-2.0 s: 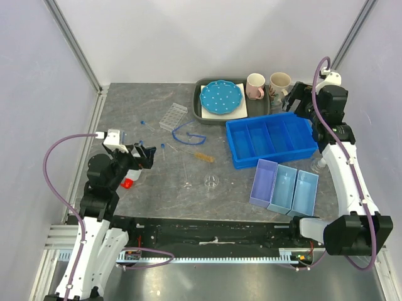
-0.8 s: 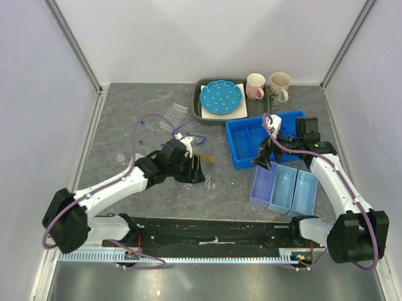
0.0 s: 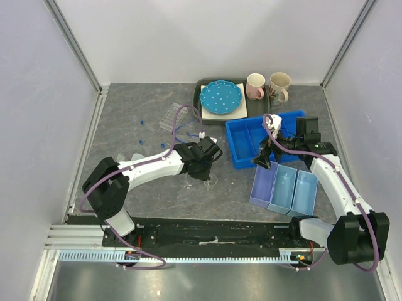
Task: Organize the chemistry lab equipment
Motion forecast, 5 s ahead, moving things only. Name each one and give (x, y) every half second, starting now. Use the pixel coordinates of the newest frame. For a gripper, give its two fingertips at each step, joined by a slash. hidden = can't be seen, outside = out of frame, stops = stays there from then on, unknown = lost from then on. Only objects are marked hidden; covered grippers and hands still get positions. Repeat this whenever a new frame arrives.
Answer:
round clear glass dish: (210, 180) (220, 177) (257, 179) (264, 179) (263, 181) (262, 185) stops
robot's left gripper: (204, 178)/(205, 178) (215, 175)/(215, 175) (252, 171)/(252, 171) (261, 176)/(261, 176) (257, 178)/(257, 178) (254, 177)/(258, 180) (238, 172)/(253, 181) (176, 148)/(196, 154) (163, 151)/(183, 158) stops
robot's right gripper: (251, 160)/(260, 144) (253, 157)/(263, 141) (268, 137)/(286, 128) (272, 132)/(293, 125) (275, 132)/(295, 125) (275, 132)/(296, 125) (272, 133)/(292, 125) (287, 136)/(307, 130) (311, 153)/(332, 152) (312, 162)/(333, 161) (311, 167)/(331, 166)

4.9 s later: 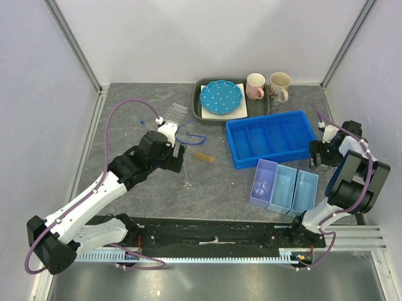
glass flask with white stopper: (322, 164) (323, 165) (313, 169) (303, 173) (294, 184) (288, 190) (285, 192) (286, 185) stops
robot's right gripper: (311, 167)/(331, 165) (314, 168)/(331, 167) (319, 161)/(338, 158) (297, 163)/(314, 153) (285, 188)/(294, 173) (279, 194)/(284, 178) (277, 196)/(283, 179) (278, 188)/(284, 170) (278, 186)/(285, 168) (278, 186)/(285, 168) (280, 186)/(285, 171)

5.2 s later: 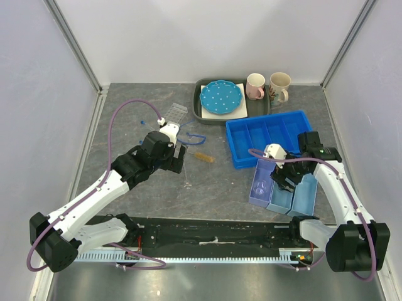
robot's right gripper: (279, 188)/(286, 172) (278, 182)/(286, 164) (276, 178)/(284, 160) (274, 177)/(283, 160) (271, 168)/(282, 151) (283, 178)/(293, 163) (280, 186)/(288, 172) (280, 186)/(288, 171) (275, 184)/(283, 167) (275, 188)/(285, 170) (275, 192)/(284, 173)

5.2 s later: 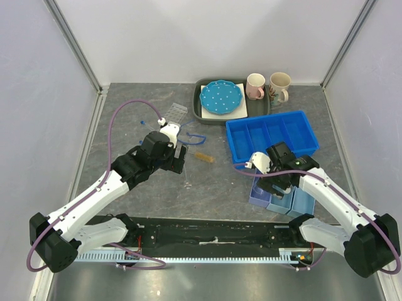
glass flask with white stopper: (282, 189) (282, 188) (281, 182) (278, 170) (271, 157) (264, 145) (261, 140) stops
robot's left gripper: (163, 153)/(183, 161) (163, 153)/(183, 161) (163, 153)/(183, 161) (163, 153)/(183, 161) (163, 153)/(183, 161) (163, 154)/(183, 162) (164, 154)/(183, 162) (164, 155)/(184, 162) (181, 166)/(198, 167) (182, 171)/(192, 170) (182, 171)/(187, 171)
robot's right gripper: (277, 192)/(286, 173) (279, 191)/(287, 175) (278, 187)/(286, 170) (269, 168)/(277, 150) (254, 143)/(262, 129) (259, 146)/(262, 133) (258, 145)/(261, 130) (257, 136)/(264, 117) (255, 146)/(270, 134) stops

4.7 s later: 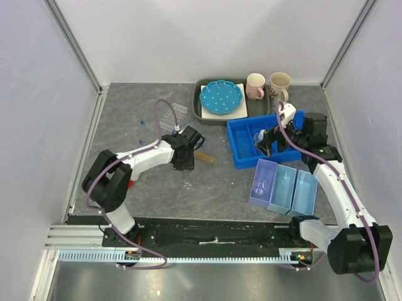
long thin glass tube: (186, 168) (186, 168) (187, 167) (207, 161) (230, 160) (237, 158) (239, 158) (241, 151) (242, 142) (240, 141) (237, 142)
robot's left gripper: (183, 169)/(190, 169) (184, 171)/(185, 171) (184, 173)/(184, 173) (211, 162)/(211, 162) (232, 160)/(232, 160) (239, 158)/(239, 158) (235, 158)/(245, 161) (176, 140)/(195, 147) (155, 150)/(175, 158) stops
robot's right gripper: (256, 144)/(270, 133) (255, 145)/(270, 133) (254, 146)/(268, 134) (239, 158)/(245, 148) (234, 150)/(238, 148) (233, 148)/(234, 148) (235, 151)/(235, 150) (239, 123)/(239, 123) (240, 124)/(242, 124) (238, 133)/(245, 130) (243, 136)/(255, 123)

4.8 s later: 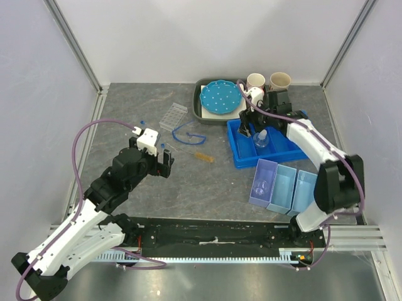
robot's left gripper: (152, 150)/(173, 158) (162, 156)/(182, 161) (165, 157)/(184, 156) (139, 150)/(158, 147) (107, 154)/(126, 145) (110, 161)/(126, 150) (113, 163)/(128, 152) (117, 165)/(128, 157) (120, 166)/(129, 160) (119, 159)/(129, 154) (160, 160)/(170, 159)
robot's right gripper: (239, 131)/(250, 123) (250, 151)/(261, 135) (249, 152)/(260, 137) (249, 152)/(260, 137) (249, 152)/(259, 137) (248, 154)/(258, 139) (247, 156)/(256, 141) (247, 156)/(255, 141) (247, 156)/(255, 142) (246, 156)/(254, 142) (247, 162)/(254, 146)

